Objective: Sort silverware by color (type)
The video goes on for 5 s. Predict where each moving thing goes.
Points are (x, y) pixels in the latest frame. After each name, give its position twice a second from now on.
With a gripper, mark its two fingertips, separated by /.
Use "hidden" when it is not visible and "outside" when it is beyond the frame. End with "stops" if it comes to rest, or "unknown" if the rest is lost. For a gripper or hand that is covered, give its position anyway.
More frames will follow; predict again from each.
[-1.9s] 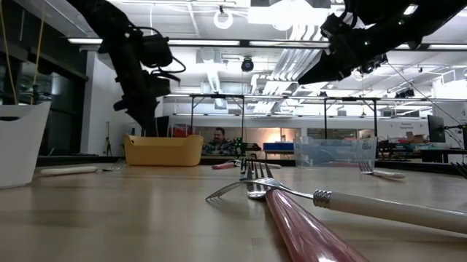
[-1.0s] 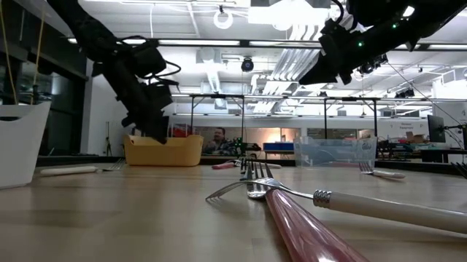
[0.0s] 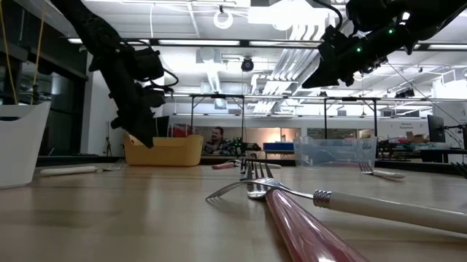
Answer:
robot's left gripper: (151, 146)/(151, 146) (152, 138)/(152, 138) (144, 141)/(145, 141) (144, 141)/(144, 141) (140, 136)/(140, 136) (134, 135)/(134, 135) (136, 135)/(136, 135) (139, 113)/(139, 113) (49, 75)/(47, 71) outside outside
robot's right gripper: (303, 86)/(303, 86) (304, 90)/(304, 90) (302, 91)/(302, 91) (284, 107)/(284, 107) (282, 103)/(282, 103) (282, 104)/(282, 104) (280, 100)/(280, 100) (279, 96)/(279, 96) (278, 96)/(278, 96) (277, 92)/(277, 92) (277, 92)/(277, 92)

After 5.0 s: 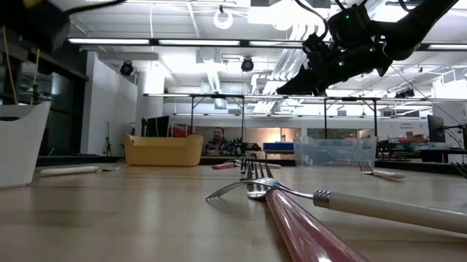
blue-handled fork: hidden hidden hidden hidden hidden hidden hidden (41, 74) (144, 103) hidden hidden
robot's left gripper: outside outside outside outside outside outside outside (30, 76)/(30, 76) (162, 107)/(162, 107) (169, 136)/(169, 136) (167, 148)/(167, 149)

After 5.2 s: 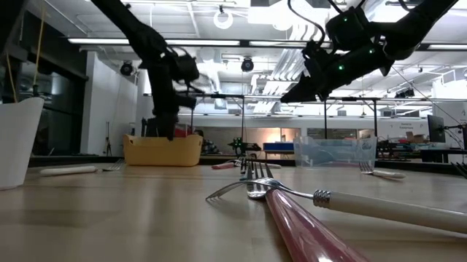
white-handled fork: (255, 164) (255, 164) (255, 164) (255, 164) (255, 163) (255, 156) (248, 121) (241, 68) (236, 39) (236, 35) (236, 33)
robot's left gripper: (171, 137)/(171, 139) (187, 111)/(187, 111) (188, 101)/(188, 101) (179, 108)/(179, 108) (179, 108)/(179, 108) (177, 109)/(177, 109) (186, 86)/(186, 86) (214, 53)/(213, 48) (229, 15)/(226, 3) (236, 7)/outside (237, 2)/outside
robot's right gripper: (281, 101)/(281, 101) (274, 88)/(277, 91) (255, 112)/(258, 113) (248, 150)/(252, 149) (252, 166)/(255, 166) (252, 156)/(252, 157) (241, 118)/(242, 120) (233, 56)/(233, 58) (230, 29)/(230, 31) (230, 22)/(230, 25) (230, 21)/(230, 24)

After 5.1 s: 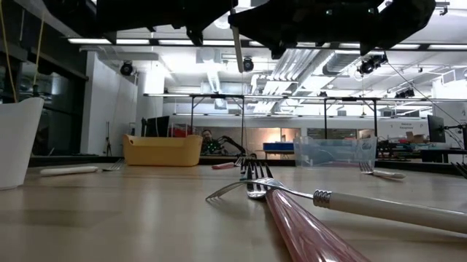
white-handled fork: (236, 33) (236, 31) (155, 24) (74, 17) (9, 11) hidden hidden hidden hidden hidden hidden
robot's left gripper: outside outside (227, 12)/(227, 12) (124, 0)/outside outside outside outside outside (160, 46)/(160, 45) (195, 40)/(195, 40) (194, 44)/(194, 44)
robot's right gripper: (230, 21)/(230, 24) (230, 20)/(230, 25) (231, 37)/(232, 44) (241, 81)/(243, 84) (244, 86)/(245, 89) (244, 88)/(246, 91) (245, 89)/(246, 92) (285, 93)/(282, 96) (361, 93)/(358, 95) outside/(448, 121) outside

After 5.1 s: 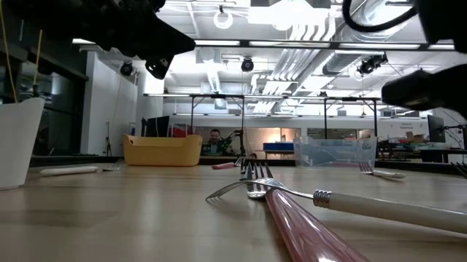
red-handled fork: (463, 170) (463, 170) (386, 99) (359, 84) (361, 104) (336, 92) (325, 110) (323, 127) (324, 133) (322, 138) (326, 145)
robot's right gripper: outside outside (384, 104)/(378, 103) (334, 58)/(336, 57) (347, 90)/(349, 90) (337, 69)/(339, 70) (325, 98)/(327, 99) (325, 118)/(327, 119) (322, 122)/(327, 125) (319, 121)/(327, 124) (319, 107)/(325, 107)

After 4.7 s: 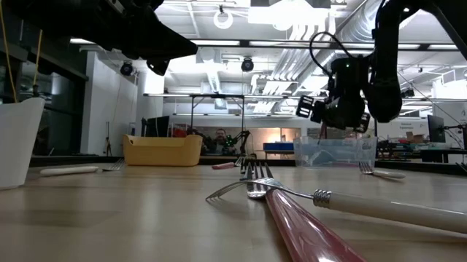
red-handled fork: (321, 140) (330, 148) (338, 156) stops
robot's left gripper: (197, 48)/(197, 48) (197, 48)/(197, 48) (197, 48)/(197, 48) (197, 50)/(197, 50) (231, 84)/(230, 83) (261, 96)/(250, 88) (327, 130)/(322, 126) (353, 160)/(346, 161) (350, 191)/(344, 198) (335, 199)/(327, 208) (315, 195)/(313, 197)
robot's right gripper: (317, 116)/(325, 118) (322, 107)/(324, 107) (326, 115)/(326, 115) (318, 122)/(320, 122) (305, 89)/(305, 89) (305, 88)/(305, 88) (303, 86)/(303, 86) (304, 90)/(304, 91) stops

